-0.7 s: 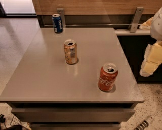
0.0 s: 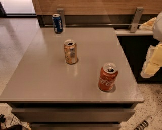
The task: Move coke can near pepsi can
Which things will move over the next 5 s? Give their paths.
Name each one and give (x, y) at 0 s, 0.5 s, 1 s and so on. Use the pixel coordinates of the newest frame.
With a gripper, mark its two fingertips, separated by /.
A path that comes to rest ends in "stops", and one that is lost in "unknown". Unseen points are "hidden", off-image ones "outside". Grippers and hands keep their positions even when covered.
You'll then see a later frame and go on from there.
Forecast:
red Coca-Cola can: (108, 77) (108, 77) (108, 77) (108, 77) (108, 77) (108, 77) (108, 77) (108, 76) (107, 76) (109, 70) (114, 54)
robot gripper: (140, 27)/(143, 76) (139, 40)/(141, 87) (137, 52)/(140, 97) (125, 55)/(126, 95) (116, 58)/(115, 95) (112, 61)/(108, 92) (108, 67)/(100, 80) (108, 66)/(100, 79) (107, 66)/(100, 79) (109, 60)/(101, 73) (114, 45)/(107, 56)

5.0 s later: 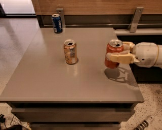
red Coca-Cola can: (114, 54) (110, 36) (101, 24) (90, 15) (83, 14) (77, 16) (74, 19) (73, 22) (71, 24) (69, 25) (68, 25)
robot gripper: (114, 45)/(107, 56) (110, 28)/(104, 36) (101, 17)/(95, 23) (90, 9)/(84, 14) (82, 8)/(77, 13) (77, 11)/(71, 15) (74, 14)/(68, 18) (72, 17)/(67, 20) (70, 19)/(65, 22) (68, 20)/(63, 24) (68, 20)/(63, 24)

